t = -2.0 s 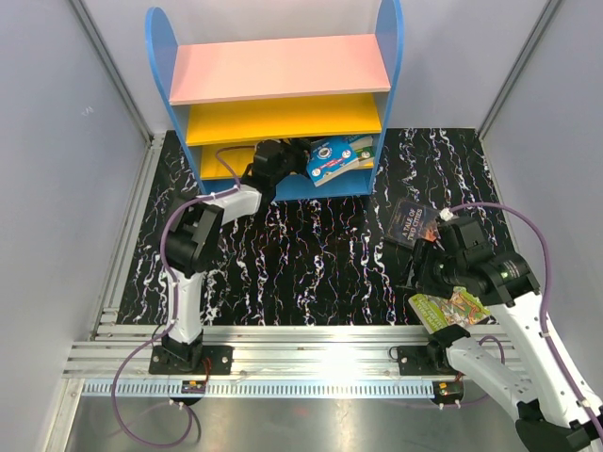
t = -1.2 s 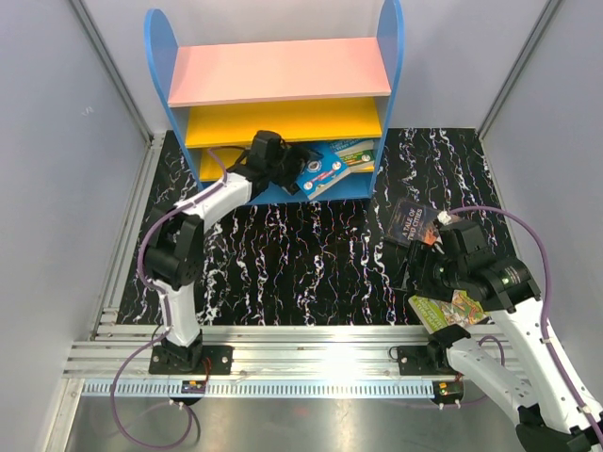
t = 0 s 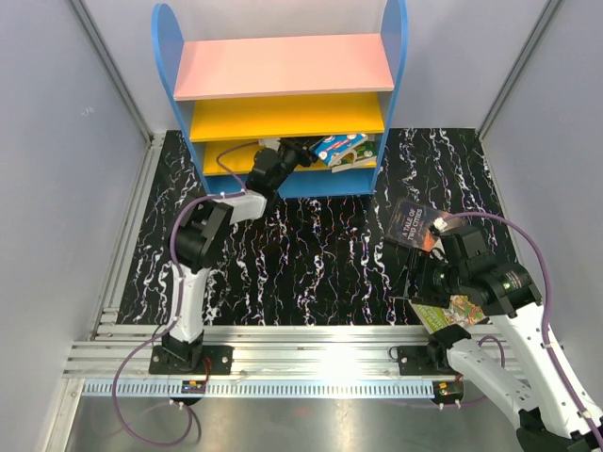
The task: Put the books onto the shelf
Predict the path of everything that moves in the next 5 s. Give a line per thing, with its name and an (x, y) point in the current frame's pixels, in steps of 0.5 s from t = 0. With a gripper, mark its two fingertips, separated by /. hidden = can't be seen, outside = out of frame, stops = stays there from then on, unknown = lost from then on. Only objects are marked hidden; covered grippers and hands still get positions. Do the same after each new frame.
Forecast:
colourful bookshelf: (285, 113) (285, 113) (287, 112) (288, 110) (289, 107) (288, 105) (283, 103) stops
bright blue paperback: (334, 143) (341, 155) (352, 158) (357, 151) (355, 146) (350, 140) (342, 134) (333, 128) (328, 122) (330, 115) (330, 114)
dark green paperback: (351, 152) (352, 152) hidden hidden hidden hidden hidden hidden (335, 135) (338, 131) (338, 131)
robot's left gripper: (329, 135)/(329, 131) (337, 149)/(336, 145) (350, 155)/(349, 151) (355, 152)/(354, 148) (353, 145)/(353, 141) (351, 146)/(351, 127) (340, 147)/(340, 127) (335, 150)/(334, 130) (333, 154)/(326, 135) (339, 177)/(341, 158) (283, 214)/(305, 202)
robot's right gripper: (391, 293)/(412, 299) (390, 294)/(412, 300) (389, 294)/(410, 299) (372, 257)/(388, 264) (350, 192)/(352, 193) (344, 170)/(344, 170) (338, 162)/(338, 162) (334, 153)/(334, 153) (334, 145)/(334, 145) (337, 135)/(337, 135) (338, 137)/(338, 137)

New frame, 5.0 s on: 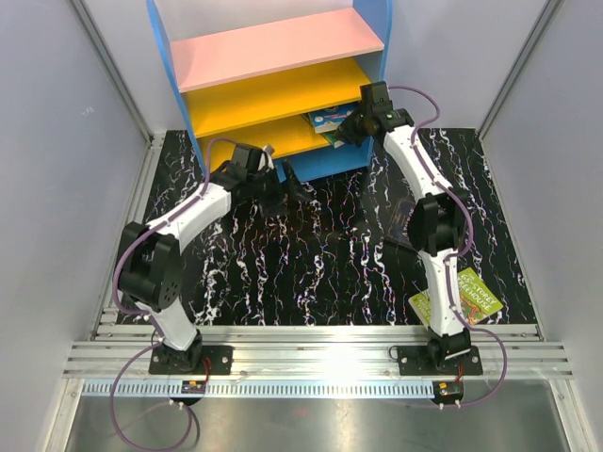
colourful bookshelf: (280, 99) (277, 103) (271, 97) (267, 91) stops
dark green paperback: (338, 130) (338, 134) (333, 133) (329, 129) stops
robot's left gripper: (288, 211)/(309, 198) (241, 219)/(264, 207) (233, 194)/(256, 182) (229, 185)/(254, 173) (220, 183)/(243, 170) (223, 190)/(248, 176) (249, 169)/(275, 155) (315, 221)/(345, 216) (365, 228)/(393, 222) (373, 214)/(397, 206) (374, 223)/(397, 215)
robot's right gripper: (337, 136)/(337, 136) (350, 137)/(350, 137) (359, 163)/(359, 163) (315, 156)/(315, 156) (307, 147)/(307, 147) (305, 165)/(305, 165) (344, 176)/(345, 177) (411, 226)/(436, 251) (457, 232)/(474, 262) (469, 230)/(485, 258) (450, 237)/(461, 262)

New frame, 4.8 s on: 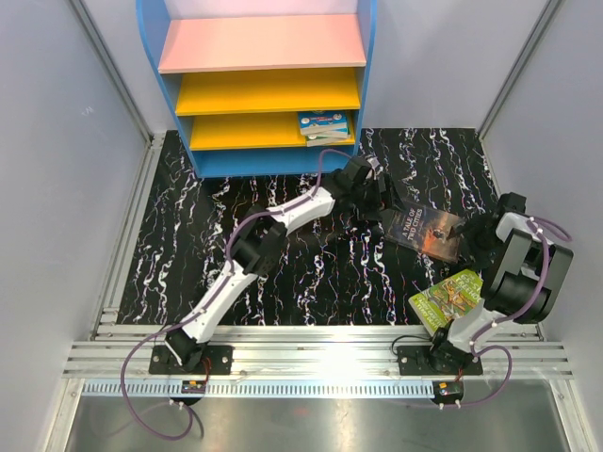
colourful bookshelf: (266, 92) (266, 92) (266, 92) (265, 91) (261, 96) (256, 115) (257, 145) (256, 162) stops
bright blue paperback: (321, 118) (321, 118) (321, 118) (321, 117) (318, 124) (317, 146) (323, 179) (323, 201) stops
light blue paperback: (325, 123) (325, 123) (325, 123) (324, 123) (322, 130) (321, 152) (327, 184) (327, 205) stops
dark green paperback: (326, 130) (326, 130) (326, 130) (325, 129) (322, 136) (321, 157) (326, 190) (327, 211) stops
dark Tale of Two Cities book: (426, 231) (426, 231) (426, 231) (426, 231) (426, 231) (426, 231) (426, 231) (426, 231) (426, 231) (426, 231) (418, 245)
robot's left gripper: (381, 219)/(404, 211) (294, 158)/(314, 139) (264, 130)/(279, 106) (263, 116)/(267, 96) (264, 99)/(264, 97) (258, 128)/(258, 125) (263, 167)/(263, 159) (263, 196)/(275, 169) (258, 208)/(277, 187) (248, 229)/(270, 212) (239, 244)/(260, 228)
robot's right gripper: (451, 240)/(463, 265) (448, 238)/(459, 264) (445, 241)/(456, 266) (446, 239)/(456, 263) (445, 243)/(456, 266) (442, 245)/(452, 267) (428, 244)/(440, 264) (426, 234)/(442, 258) (451, 191)/(463, 212) (439, 196)/(447, 206) (435, 224)/(442, 232)

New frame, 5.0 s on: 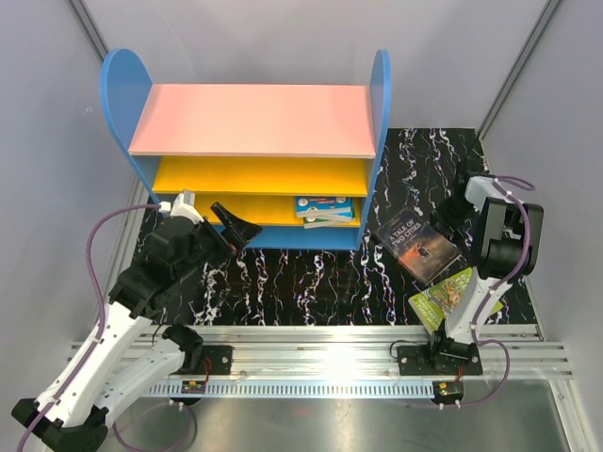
bright blue paperback: (323, 202) (321, 202) (321, 202) (335, 196) stops
light blue paperback: (327, 206) (325, 206) (325, 206) (336, 202) stops
dark Tale of Two Cities book: (417, 246) (381, 262) (374, 273) (373, 273) (370, 272) (370, 270) (378, 283) (386, 297) (371, 302) (378, 317) (384, 327)
robot's left gripper: (238, 244)/(260, 228) (243, 268)/(267, 252) (275, 277)/(302, 267) (309, 261)/(336, 255) (312, 260)/(339, 254) (309, 269)/(336, 264) (316, 291)/(342, 290) (328, 294)/(347, 293) (353, 297)/(366, 291) (369, 308)/(379, 299) (363, 321)/(378, 315)
robot's right gripper: (433, 226)/(440, 234) (408, 253)/(416, 261) (409, 274)/(422, 289) (392, 280)/(406, 298) (380, 288)/(382, 291) (387, 282)/(387, 282) (396, 297)/(396, 297) (391, 281)/(391, 281) (383, 266)/(383, 266) (384, 295)/(384, 295) (396, 313)/(396, 313)

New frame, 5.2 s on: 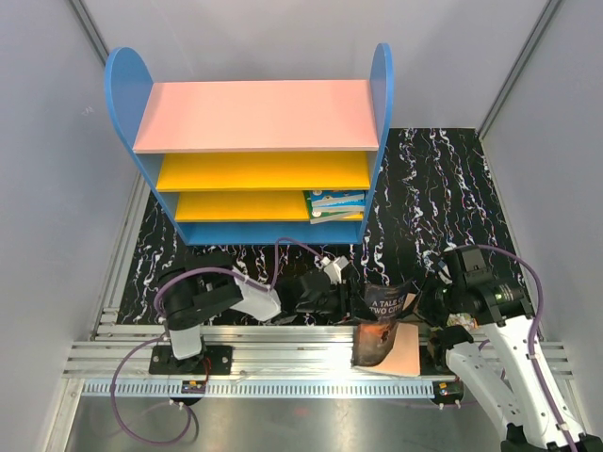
dark Tale of Two Cities book: (385, 329) (392, 333) (396, 337) (386, 320) (331, 195) (307, 124) (284, 54) (314, 41) (367, 65) (367, 67) (367, 71)
robot's left gripper: (366, 322)/(377, 318) (376, 327)/(380, 326) (384, 334)/(388, 333) (370, 335)/(375, 337) (303, 198)/(310, 201) (336, 65)/(348, 65) (316, 66)/(326, 64) (299, 47)/(309, 43) (369, 76)/(378, 76) (354, 99)/(377, 98) (350, 102)/(378, 101)
robot's right gripper: (399, 318)/(399, 318) (401, 330)/(401, 330) (401, 330)/(402, 331) (396, 307)/(417, 323) (412, 276)/(435, 295) (416, 271)/(442, 289) (423, 261)/(451, 279) (415, 263)/(444, 281) stops

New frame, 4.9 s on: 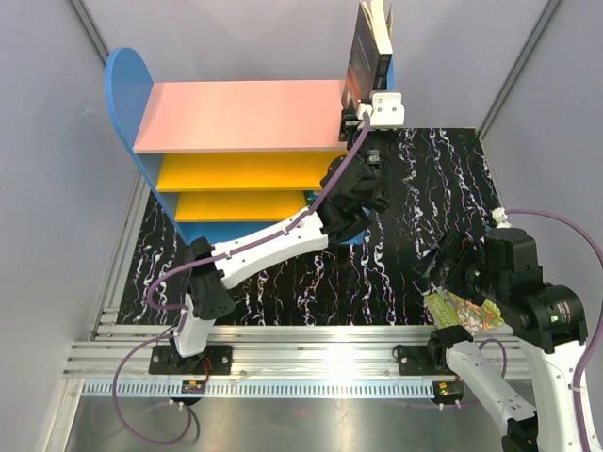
lime green Treehouse book: (467, 306) (467, 306) (467, 306) (467, 306) (465, 305) (460, 302) (456, 300) (452, 299) (449, 298) (448, 297) (431, 293)
robot's left gripper: (352, 101)/(377, 100) (354, 113)/(393, 113) (355, 174)/(402, 181) (287, 223)/(329, 234) (273, 257)/(310, 271) (256, 263)/(292, 273) (262, 257)/(301, 268) (283, 257)/(323, 270) (283, 255)/(322, 268) (249, 253)/(287, 262) (239, 255)/(277, 263)
robot's right gripper: (417, 265)/(448, 281) (415, 268)/(446, 284) (408, 267)/(439, 286) (450, 246)/(471, 273) (501, 263)/(510, 293) (502, 288)/(509, 313) (447, 264)/(449, 276) (403, 234)/(416, 260) (491, 255)/(500, 286) (478, 281)/(485, 310) (456, 263)/(462, 291)

